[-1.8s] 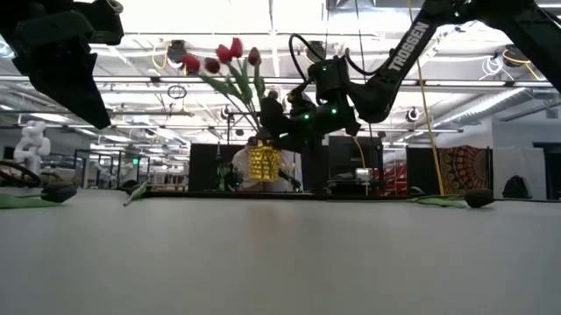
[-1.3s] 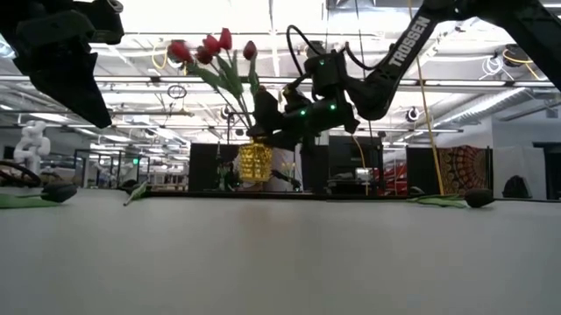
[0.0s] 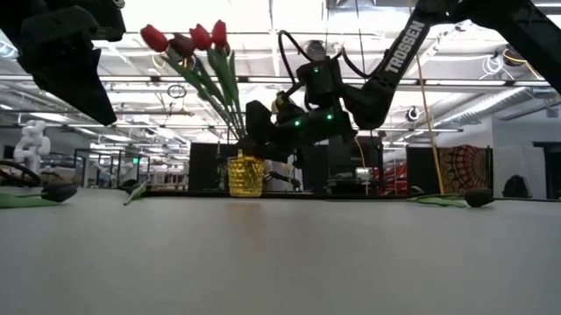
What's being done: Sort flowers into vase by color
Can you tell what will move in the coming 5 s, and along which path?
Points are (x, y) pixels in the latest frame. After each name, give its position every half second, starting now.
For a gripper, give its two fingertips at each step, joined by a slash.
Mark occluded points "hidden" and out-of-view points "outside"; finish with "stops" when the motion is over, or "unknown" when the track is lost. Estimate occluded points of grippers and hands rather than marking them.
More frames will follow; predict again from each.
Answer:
bunch of red tulips: (211, 93) (213, 98) (216, 101) (216, 101) (216, 101) (215, 100) (216, 98) (220, 97) (223, 96) (225, 95) (228, 94)
robot's left gripper: (109, 126)/(112, 123) (110, 125)/(112, 123) (110, 125)/(112, 123) (116, 122)/(118, 121) (123, 123)/(127, 122) (123, 123)/(126, 123) (120, 125)/(123, 125) (117, 127)/(120, 126) stops
robot's right gripper: (238, 144)/(248, 152) (241, 151)/(252, 159) (240, 150)/(251, 158) (239, 151)/(251, 159) (239, 151)/(250, 159) (238, 152)/(249, 160) (234, 150)/(250, 162) (232, 149)/(251, 163) (232, 155)/(253, 168) (237, 158)/(258, 169) (233, 157)/(254, 169)

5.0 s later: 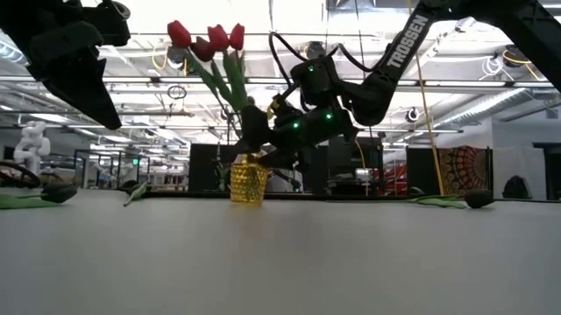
robot's left gripper: (115, 129)/(118, 128) (116, 128)/(119, 127) (117, 128)/(119, 127) (117, 128)/(119, 127) (117, 128)/(119, 127) (117, 128)/(119, 127) (117, 128)/(119, 127) (133, 116)/(137, 116) (148, 128)/(155, 128) (178, 139)/(178, 139) (201, 145)/(202, 145)

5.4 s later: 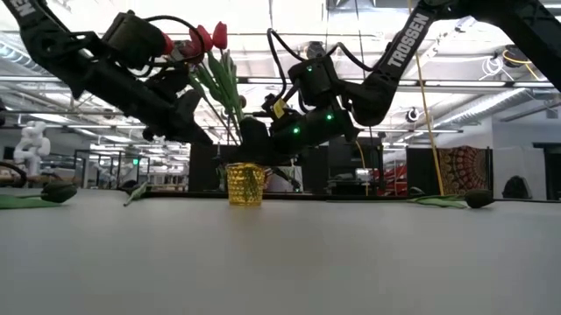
bunch of red tulips: (217, 96) (217, 96) (218, 96) (219, 96) (220, 97) (223, 98) (229, 99) (223, 96) (225, 93) stops
robot's left gripper: (213, 141)/(213, 141) (232, 153)/(232, 153) (233, 157)/(233, 157) (233, 158)/(233, 158) (234, 164)/(234, 164) (235, 164)/(235, 164) (234, 166)/(234, 166) (234, 161)/(234, 161) (240, 153)/(240, 153) (239, 162)/(239, 162) (238, 162)/(238, 162)

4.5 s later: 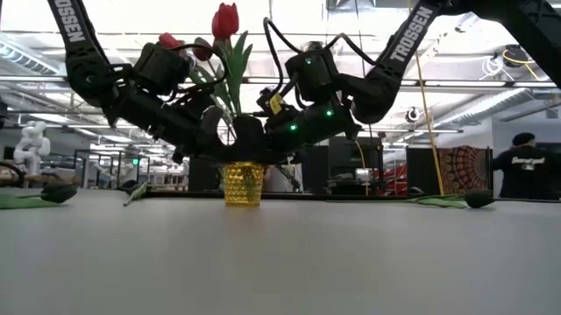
robot's right gripper: (224, 158)/(245, 162) (222, 161)/(245, 162) (225, 159)/(249, 162) (218, 157)/(241, 160) (221, 157)/(244, 160) (222, 156)/(245, 159) (226, 145)/(250, 148) (228, 132)/(251, 135) (241, 120)/(262, 124) stops

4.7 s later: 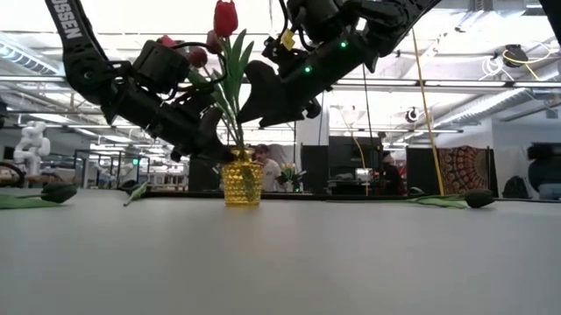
robot's left gripper: (235, 167)/(235, 167) (230, 164)/(230, 164) (236, 160)/(236, 160) (238, 157)/(238, 157) (233, 161)/(233, 161) (225, 159)/(225, 159) (200, 163)/(200, 163) (160, 142)/(160, 142) (130, 82)/(130, 82) (100, 53)/(100, 53) (77, 44)/(77, 44)
robot's right gripper: (238, 119)/(259, 123) (238, 118)/(259, 122) (236, 116)/(258, 123) (235, 115)/(256, 122) (237, 119)/(258, 125) (237, 120)/(258, 125) (252, 122)/(271, 124) (304, 91)/(317, 98) (358, 28)/(369, 49) (393, 2)/(400, 32) outside/(431, 23)

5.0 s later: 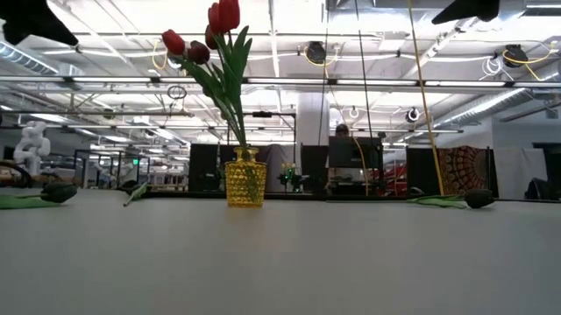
robot's left gripper: (77, 44)/(77, 44) (92, 45)/(92, 45) stops
robot's right gripper: outside/(431, 23) outside/(445, 27) outside/(437, 33) outside/(435, 29) outside/(437, 30) outside/(463, 23) outside outside outside outside outside

